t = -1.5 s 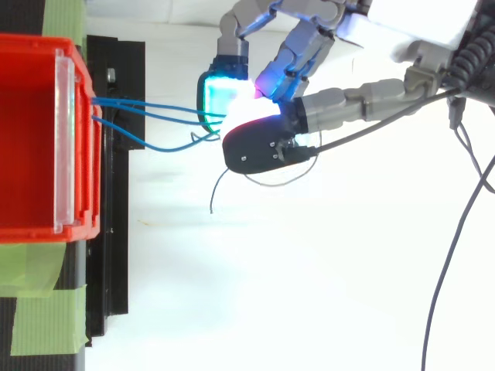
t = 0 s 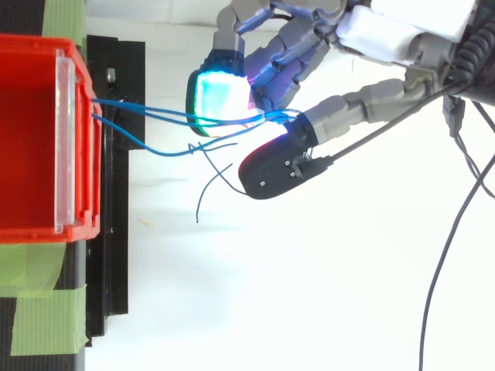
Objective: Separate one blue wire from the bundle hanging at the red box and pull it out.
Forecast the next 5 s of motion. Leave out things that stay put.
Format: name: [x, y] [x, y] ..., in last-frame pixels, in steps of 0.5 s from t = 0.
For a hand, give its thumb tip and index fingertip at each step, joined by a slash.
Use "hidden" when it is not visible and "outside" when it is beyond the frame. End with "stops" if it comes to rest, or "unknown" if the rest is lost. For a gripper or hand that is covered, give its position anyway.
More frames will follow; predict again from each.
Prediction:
blue wire: [213, 130] [218, 130] [223, 130] [225, 130] [224, 130] [224, 129] [224, 129] [222, 128] [220, 128] stops
blue wire: [195, 135] [205, 140] [216, 145] [226, 150] [232, 153] [231, 153] [230, 154] [225, 153] [217, 151] stops
robot hand: [241, 175]/[215, 132] [234, 164]/[214, 133] [228, 153]/[214, 134] [224, 148]/[213, 135] [224, 149]/[214, 137] [224, 148]/[215, 137] [224, 148]/[216, 137] [224, 148]/[216, 138] [227, 156]/[215, 137] [236, 174]/[214, 137] [232, 163]/[214, 137]

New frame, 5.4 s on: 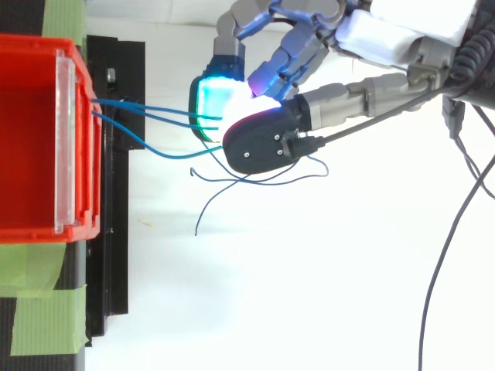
blue wire: [219, 129] [219, 128] [219, 128] [219, 129] [221, 131] [224, 132] [224, 134] [224, 136] [225, 138] stops
blue wire: [200, 145] [200, 145] [198, 144] [198, 144] [200, 144] [203, 144] [206, 145] [208, 147] [208, 150] [208, 152] [207, 154]
blue wire: [215, 155] [215, 155] [215, 155] [215, 156] [212, 159] [211, 164] [194, 171] [176, 178] [171, 177] [166, 176] [162, 175]
robot hand: [225, 148]/[214, 137] [224, 146]/[214, 136] [229, 155]/[214, 137] [226, 148]/[214, 137] [223, 144]/[213, 138] [222, 143]/[213, 138] [224, 145]/[212, 139] [227, 147]/[212, 141] [226, 148]/[212, 143] [224, 149]/[211, 146] [222, 145]/[211, 149]

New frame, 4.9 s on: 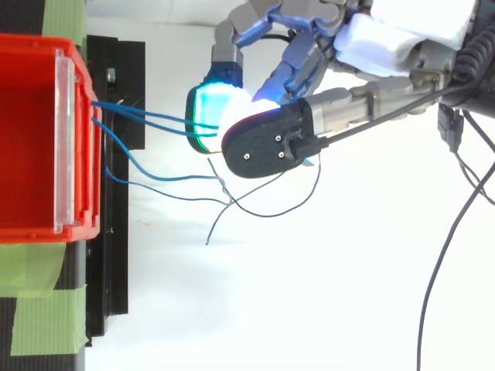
blue wire: [225, 142] [225, 141] [224, 144] [220, 144] [215, 145] [214, 145] [213, 146] [214, 147] [212, 147] [215, 149] [217, 151]
blue wire: [207, 155] [207, 150] [204, 156] [200, 154] [196, 155] [197, 158] stops
robot hand: [224, 150]/[211, 148] [217, 127]/[210, 151] [234, 158]/[212, 152] [228, 168]/[211, 153] [235, 184]/[209, 151] [231, 176]/[210, 152] [229, 170]/[210, 152] [229, 171]/[210, 152] [233, 177]/[209, 152] [228, 166]/[209, 152] [224, 158]/[210, 153]

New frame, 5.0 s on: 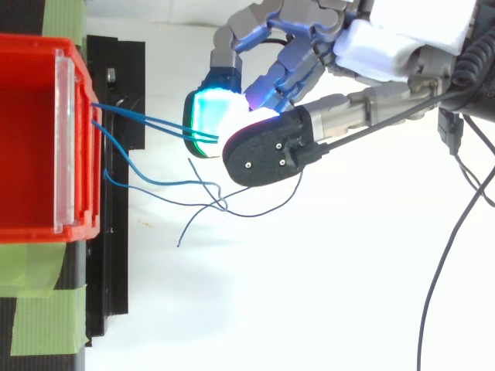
blue wire: [217, 151] [217, 152] [217, 156] [214, 156] [212, 155] [214, 157] [216, 158] [214, 159] [215, 162] [216, 165] [217, 166]
blue wire: [198, 161] [197, 162] [197, 164] [197, 164] [196, 162] [196, 167] [197, 172] [196, 171] [194, 168] [194, 171] [191, 172]
robot hand: [224, 158]/[210, 153] [225, 159]/[207, 155] [236, 175]/[207, 158] [234, 180]/[208, 158] [234, 182]/[208, 158] [233, 181]/[208, 159] [233, 181]/[207, 160] [236, 179]/[208, 160] [235, 180]/[208, 160] [236, 186]/[209, 162] [241, 193]/[213, 164]

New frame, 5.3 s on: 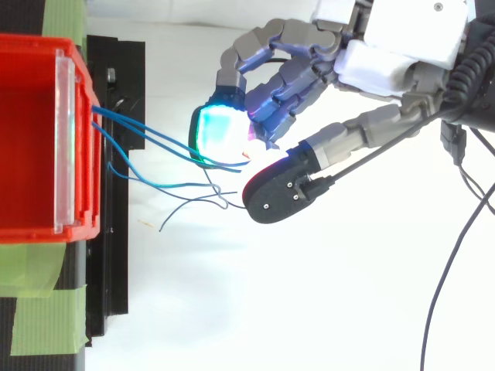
blue wire: [217, 165] [216, 166] [216, 167] [216, 170] [220, 178] stops
blue wire: [188, 170] [176, 170] [165, 171] [160, 172] stops
robot hand: [244, 198]/[216, 165] [239, 195]/[217, 172] [234, 193]/[219, 179] [229, 195]/[216, 184] [226, 202]/[215, 192] [226, 208]/[215, 197] stops

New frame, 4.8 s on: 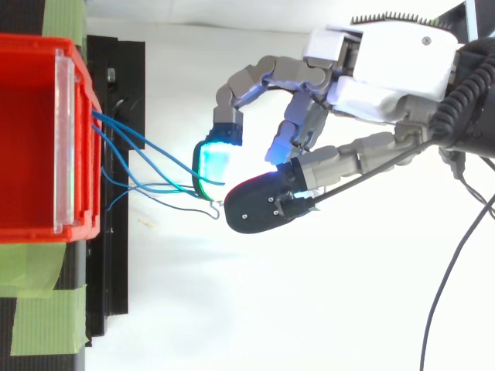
blue wire: [223, 181] [223, 181] [223, 181] [222, 179] [235, 194] [258, 224] [260, 237] [234, 247] [225, 252] stops
blue wire: [155, 185] [155, 185] [155, 185] [155, 184] [156, 184] [158, 186] [153, 198] stops
robot hand: [226, 208]/[216, 197] [226, 208]/[216, 197] [226, 208]/[216, 197] [227, 204]/[218, 194] [255, 230]/[250, 217] [295, 280]/[292, 268] [295, 304]/[292, 292] [261, 331]/[249, 317] [252, 340]/[237, 327] [248, 344]/[231, 330] [247, 345]/[230, 331]

